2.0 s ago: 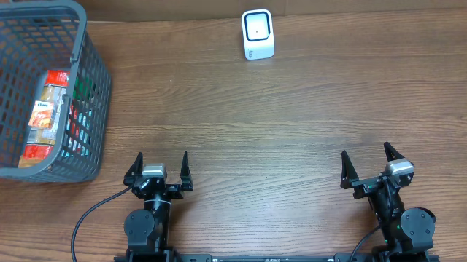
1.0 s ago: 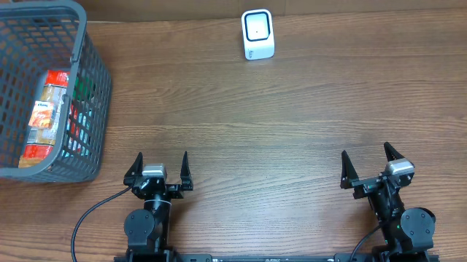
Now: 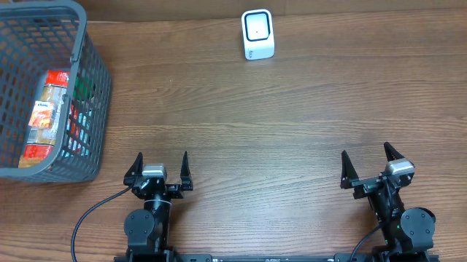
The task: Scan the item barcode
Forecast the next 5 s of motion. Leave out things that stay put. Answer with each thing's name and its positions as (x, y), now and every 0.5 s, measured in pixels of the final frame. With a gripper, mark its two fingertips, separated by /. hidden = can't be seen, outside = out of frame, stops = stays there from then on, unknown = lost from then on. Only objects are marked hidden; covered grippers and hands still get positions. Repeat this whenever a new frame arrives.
robot's left gripper: (142, 155)/(181, 154) (142, 155)/(181, 154) (142, 155)/(181, 154) (142, 155)/(181, 154) (142, 155)/(180, 154) (140, 156)/(179, 154) (141, 156)/(179, 154) (144, 157)/(182, 155) (133, 155)/(177, 156) (126, 108)/(175, 110) (52, 58)/(109, 40)

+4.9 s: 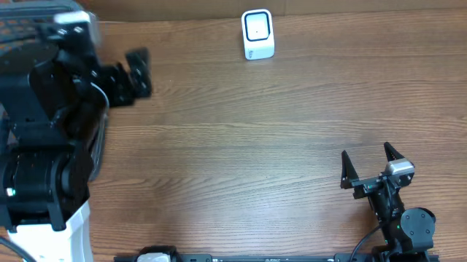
teal pouch: hidden (77, 132) (77, 132) (77, 132) (77, 132) (77, 132) (76, 132) (75, 132) (74, 132) (43, 110) (12, 88)
red stick sachet: hidden (74, 127) (74, 127) (74, 127) (74, 127) (74, 127) (74, 127) (73, 127) (73, 127) (41, 103) (10, 80)
robot's left gripper: (82, 59)/(137, 49) outside/(39, 49) outside/(8, 69) outside/(17, 94) (25, 131)/(58, 110) (53, 134)/(78, 121) (64, 142)/(90, 128) (66, 141)/(89, 129) (71, 136)/(81, 131) (62, 128)/(69, 123) outside/(6, 79)

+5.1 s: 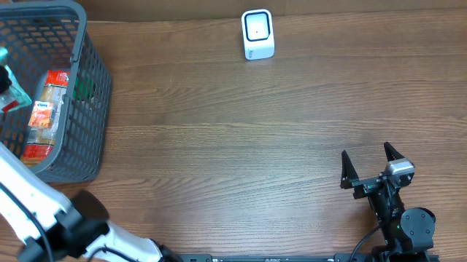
teal pouch: (6, 84) (124, 68) (235, 106) (259, 155) (259, 157) (258, 159) stops
red stick sachet: (4, 75) (116, 52) (233, 92) (259, 142) (258, 145) (257, 147) stops
robot's left gripper: outside (130, 64)/(137, 63) (237, 103)/(242, 103) (258, 150)/(262, 150) (243, 160)/(272, 156) (241, 153)/(275, 150) (230, 124)/(267, 120) (195, 100)/(234, 92) (154, 63)/(196, 49) (45, 73)/(86, 50) outside/(12, 89)

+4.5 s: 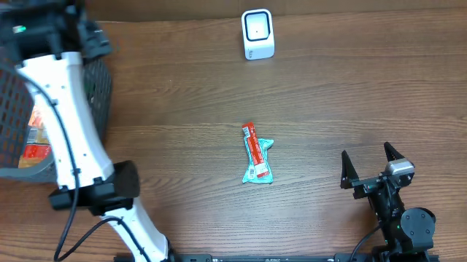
small orange tissue pack: (42, 114) (42, 114) (42, 114) hidden hidden hidden hidden hidden (16, 87) hidden (9, 80)
robot's left gripper: (45, 73)/(86, 50) outside/(12, 89) outside/(31, 114) (6, 130)/(42, 116) (13, 120)/(50, 114) (30, 121)/(64, 118) (39, 121)/(64, 118) (43, 120)/(55, 119) outside/(0, 89) outside (19, 112)/(30, 108)

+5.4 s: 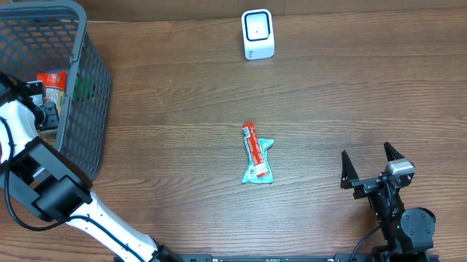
spaghetti pack with red ends: (46, 120) (46, 120) (46, 120) (46, 120) (47, 118) (47, 118) (47, 118) (47, 117) (46, 116) (46, 114) (55, 104)
small orange tissue pack: hidden hidden hidden hidden hidden (15, 85) (32, 98) (47, 109) hidden hidden hidden
robot's left gripper: (40, 123)/(51, 121) (24, 124)/(59, 118) (39, 126)/(55, 122) (41, 123)/(50, 121) (4, 94)/(12, 92) outside/(6, 91) (20, 118)/(54, 109) (31, 124)/(63, 115) (39, 121)/(60, 115) (45, 115)/(48, 114) (17, 85)/(22, 84)

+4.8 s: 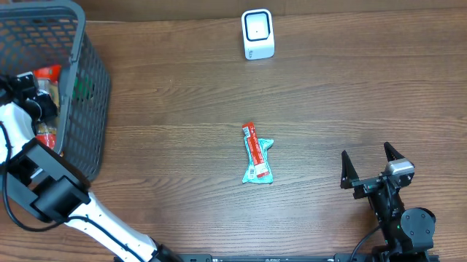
spaghetti pack with red ends: (46, 113) (68, 90) (108, 82) (189, 128) (217, 150) stops
robot's left gripper: (42, 109)/(45, 108) outside (109, 76)/(115, 75) (200, 135)/(204, 135) (207, 145)/(230, 142) (203, 122)/(231, 120) (57, 45)/(95, 21) (28, 87)/(52, 59) (56, 102)/(80, 80) (65, 104)/(87, 84) (65, 104)/(82, 88)

